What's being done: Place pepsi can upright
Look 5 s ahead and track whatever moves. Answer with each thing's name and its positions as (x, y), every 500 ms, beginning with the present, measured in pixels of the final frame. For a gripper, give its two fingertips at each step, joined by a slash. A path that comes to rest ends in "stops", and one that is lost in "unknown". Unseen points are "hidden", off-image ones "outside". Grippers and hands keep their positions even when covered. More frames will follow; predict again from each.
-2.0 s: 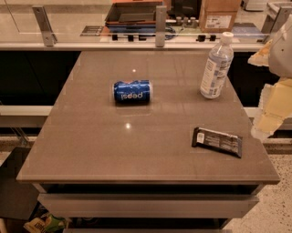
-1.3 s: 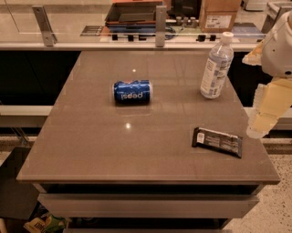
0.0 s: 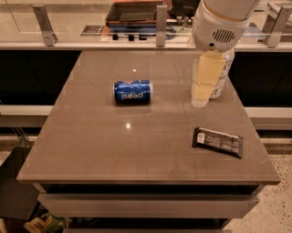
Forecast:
robot gripper with yellow fingers: (198, 105)/(190, 43) (179, 102)/(170, 45) (167, 102)/(160, 47) (160, 102)/(154, 49) (152, 102)/(148, 51) (142, 100)/(141, 53) (136, 99)/(136, 55) (132, 101)/(133, 59) (132, 105)/(133, 64) (133, 106)/(135, 71) (134, 101)/(135, 81)

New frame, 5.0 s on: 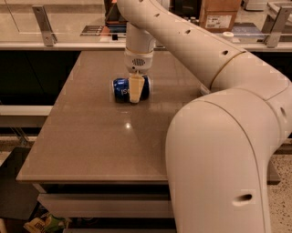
blue Pepsi can: (132, 89) (132, 89) (133, 83) (135, 73) (137, 68) (138, 67) (139, 73) (138, 73) (138, 80) (139, 89) (139, 98)
robot gripper with yellow fingers: (134, 101)/(135, 81) (134, 101)/(135, 81) (135, 96)/(135, 74) (135, 88)/(135, 64) (135, 84)/(136, 58) (133, 84)/(136, 58) (132, 87)/(136, 65) (131, 88)/(134, 65) (130, 93)/(134, 72) (129, 101)/(134, 82) (127, 109)/(134, 92)

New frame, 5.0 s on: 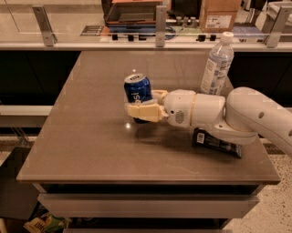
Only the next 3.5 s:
blue Pepsi can: (139, 98) (138, 103) (136, 109) (136, 111) (136, 112) (137, 112) (138, 112) (134, 112)
robot gripper with yellow fingers: (127, 109)/(134, 92) (125, 113)/(132, 97) (122, 118)/(130, 102) (122, 121)/(130, 105) (122, 122)/(130, 106) (122, 123)/(131, 105) (121, 126)/(132, 105) (120, 133)/(131, 99)

